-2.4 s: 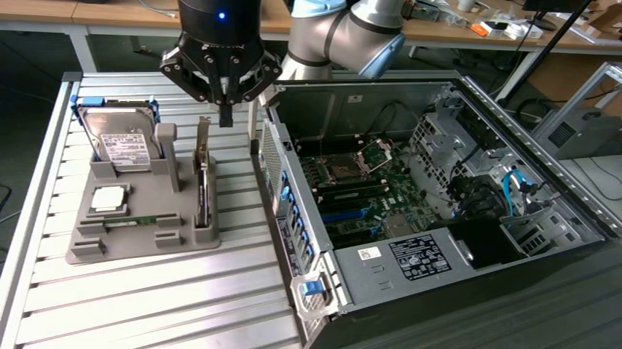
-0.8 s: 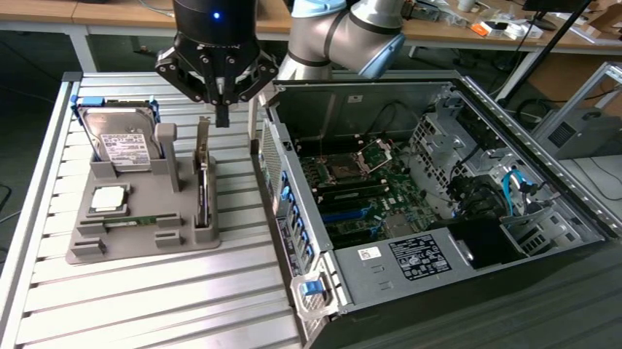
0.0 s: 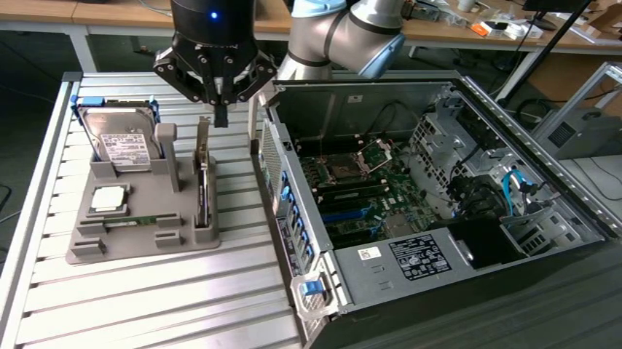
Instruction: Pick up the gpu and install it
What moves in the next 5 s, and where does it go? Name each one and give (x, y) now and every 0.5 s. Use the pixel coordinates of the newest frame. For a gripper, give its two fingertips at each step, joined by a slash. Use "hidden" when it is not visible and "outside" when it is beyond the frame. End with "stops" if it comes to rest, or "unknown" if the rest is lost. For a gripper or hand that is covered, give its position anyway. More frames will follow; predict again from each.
gripper: (221, 121)/(220, 121) (220, 121)/(219, 121) (218, 121)/(217, 121) (215, 121)/(215, 121) (212, 121)/(212, 121) (210, 122)/(210, 122) (208, 122)/(207, 122) (208, 122)/(207, 122) (208, 122)/(207, 122) (208, 122)/(207, 122) (215, 122)/(200, 122)

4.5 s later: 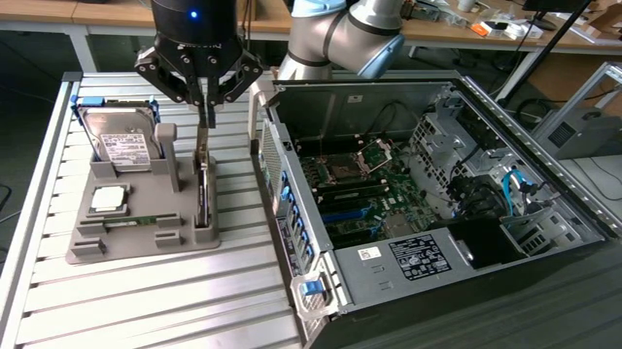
gripper: (208, 122)/(207, 122) (215, 122)/(200, 122) (223, 121)/(191, 121) (223, 121)/(191, 121) (221, 121)/(189, 122) (220, 121)/(187, 122) (218, 121)/(186, 122) (217, 122)/(185, 123) (217, 124)/(184, 125) stops

